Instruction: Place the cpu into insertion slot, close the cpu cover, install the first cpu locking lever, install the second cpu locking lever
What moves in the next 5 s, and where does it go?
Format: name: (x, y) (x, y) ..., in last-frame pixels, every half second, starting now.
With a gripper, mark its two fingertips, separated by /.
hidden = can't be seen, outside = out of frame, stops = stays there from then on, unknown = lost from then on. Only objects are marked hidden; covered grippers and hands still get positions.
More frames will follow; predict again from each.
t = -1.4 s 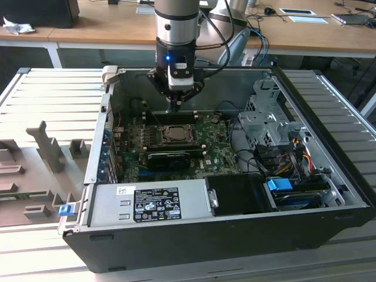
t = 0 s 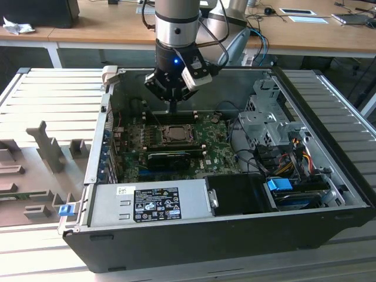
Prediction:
metal CPU locking lever: (154, 116) (154, 116) (154, 116) (154, 116) (154, 116) (154, 116) (154, 116) (154, 116) (154, 116) (156, 115) (163, 116)
gripper: (174, 117)/(174, 117) (166, 118)/(166, 118) (159, 120)/(158, 120) (154, 121)/(154, 121) (149, 123)/(149, 123) (149, 123)/(148, 123) (146, 122)/(146, 122) (145, 121)/(145, 121) (145, 117)/(145, 117) (150, 117)/(150, 117) (159, 116)/(158, 116)

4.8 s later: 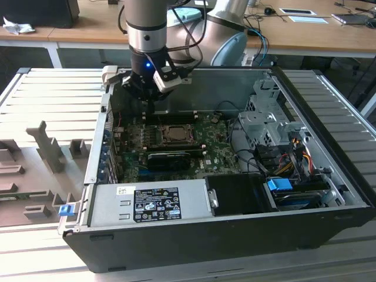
metal CPU locking lever: (158, 115) (169, 118) (174, 120) stops
gripper: (155, 117)/(155, 117) (163, 116)/(163, 116) (165, 117)/(165, 117) (165, 116)/(165, 116) (166, 117)/(166, 117) (169, 118)/(169, 118) (176, 121)/(175, 121) stops

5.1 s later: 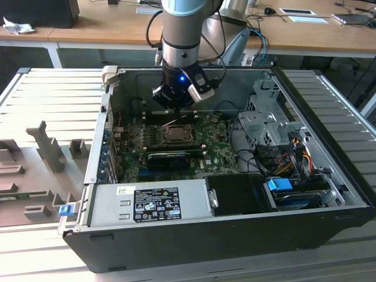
gripper: (178, 122)/(178, 122) (179, 122)/(179, 122) (180, 122)/(180, 122) (180, 122)/(180, 122) (181, 123)/(181, 123) (182, 123)/(182, 123) (183, 125)/(183, 125) stops

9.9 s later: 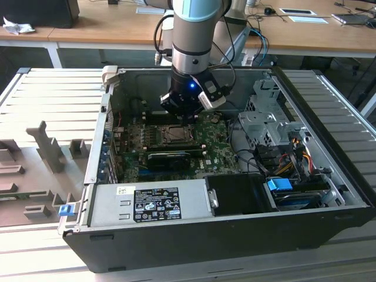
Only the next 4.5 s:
gripper: (186, 130)/(186, 130) (186, 130)/(186, 130) (186, 128)/(186, 128) (187, 128)/(186, 128) (187, 129)/(187, 129) (188, 130)/(187, 130) (188, 127)/(188, 128) (188, 129)/(188, 129) (188, 134)/(188, 134) (187, 139)/(187, 139)

